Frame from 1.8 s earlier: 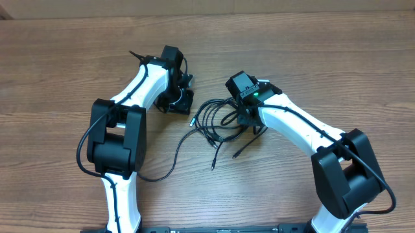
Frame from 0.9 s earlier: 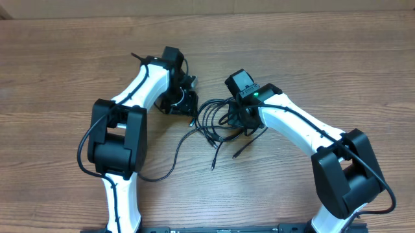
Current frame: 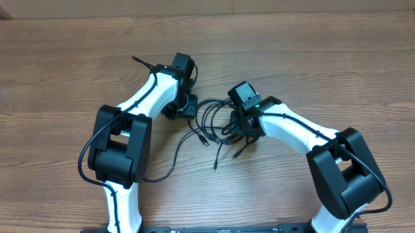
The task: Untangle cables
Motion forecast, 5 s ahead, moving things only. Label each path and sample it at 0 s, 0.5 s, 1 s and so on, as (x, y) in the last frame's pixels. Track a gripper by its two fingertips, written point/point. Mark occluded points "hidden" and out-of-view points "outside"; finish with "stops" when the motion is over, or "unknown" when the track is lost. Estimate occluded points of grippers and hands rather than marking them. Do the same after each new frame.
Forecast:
robot's left gripper: (179, 116)/(190, 117) (157, 117)/(173, 117) (130, 124)/(153, 121) (160, 119)/(185, 115) (171, 120)/(196, 117) (170, 125)/(196, 121) (156, 122)/(183, 123) (134, 115)/(162, 116) (136, 101)/(165, 99) (150, 102)/(178, 103) (164, 107)/(191, 109)
robot's right gripper: (237, 129)/(244, 129) (236, 127)/(244, 127) (236, 125)/(243, 125) (236, 125)/(243, 125) (235, 125)/(243, 125) (235, 125)/(243, 125) (235, 125)/(243, 125) (235, 125)/(243, 125) (235, 125)/(243, 125) (231, 126)/(239, 125) (219, 133)/(234, 127)

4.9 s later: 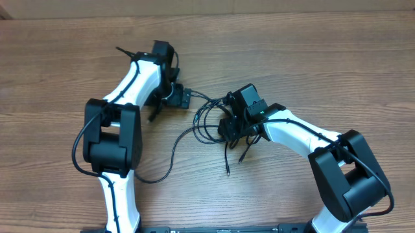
robot's left gripper: (160, 105)/(187, 107) (174, 111)/(201, 117) (173, 103)/(200, 108) (173, 90)/(198, 94) (179, 92)/(195, 93) (185, 99)/(192, 100) (195, 103)/(202, 106) (196, 100)/(204, 103) (194, 104)/(203, 107) (192, 108)/(201, 111) (188, 106)/(194, 109)

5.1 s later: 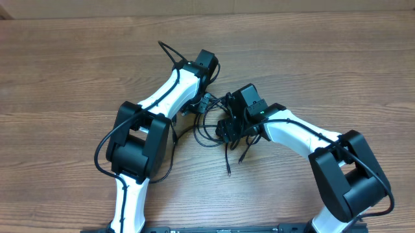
tangled black cables: (209, 127) (208, 127) (207, 127) (207, 125) (206, 124) (206, 123) (206, 122) (207, 120) stops
robot's left gripper: (186, 105)/(193, 108) (176, 103)/(186, 106) (173, 103)/(177, 104) (177, 92)/(180, 93) (161, 92)/(180, 98) (169, 111)/(185, 113) (170, 94)/(174, 95) (175, 77)/(181, 77) (173, 68)/(192, 72) (173, 97)/(198, 99) (184, 114)/(199, 115)
robot's right gripper: (218, 134)/(234, 127) (218, 134)/(234, 127) (218, 134)/(233, 127) (217, 134)/(233, 127) (217, 134)/(233, 127) (217, 134)/(233, 127) (218, 134)/(233, 128) (219, 134)/(233, 128) (219, 134)/(233, 128) (220, 127)/(235, 123) (246, 118)/(267, 121)

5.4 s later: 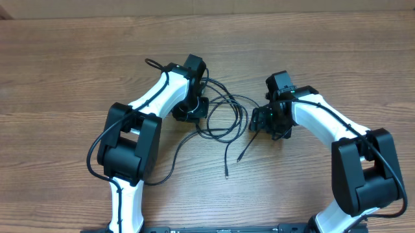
tangled black cables: (211, 118) (206, 115) (198, 106) (197, 109) stops
robot's left gripper: (198, 121)/(198, 121) (194, 104)/(194, 104) (173, 81)/(173, 81) (168, 87)/(173, 87) (183, 109)/(193, 108) (190, 129)/(193, 129) (169, 124)/(175, 124) (123, 119)/(132, 115) (110, 117)/(113, 114) (100, 119)/(104, 115) (94, 136)/(97, 132)
robot's right gripper: (251, 129)/(271, 133) (251, 129)/(271, 133) (251, 118)/(268, 127) (246, 119)/(260, 127) (245, 126)/(248, 128) (241, 134)/(245, 136) (220, 137)/(234, 140) (177, 158)/(192, 156) (156, 133)/(170, 126) (147, 147)/(162, 138) (135, 170)/(147, 154)

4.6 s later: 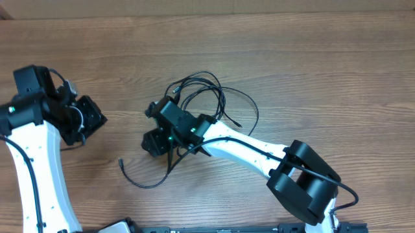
robot's left gripper: (100, 125)/(106, 120) (83, 142)/(88, 134) (67, 160)/(85, 129) stops
robot's right gripper: (144, 147)/(159, 138) (132, 174)/(143, 157) (130, 179)/(135, 163) (134, 147)/(134, 146) (129, 129)/(141, 116) (124, 151)/(130, 144) (132, 169)/(139, 159) (130, 167)/(137, 158) (126, 175)/(132, 165) (132, 164)/(132, 164) (132, 113)/(132, 113)

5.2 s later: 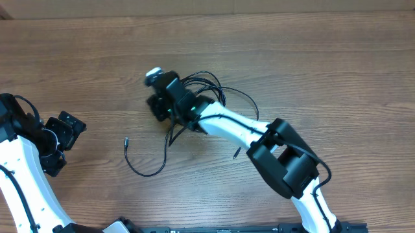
robot's right gripper: (150, 102)/(155, 99) (161, 133)/(168, 131) (156, 150)/(162, 146) (147, 178)/(151, 167) (162, 180)/(162, 165) (153, 160)/(153, 160) (155, 126)/(158, 121) (160, 153)/(164, 141) (165, 160)/(162, 145) (166, 155)/(163, 142) (164, 155)/(161, 140)

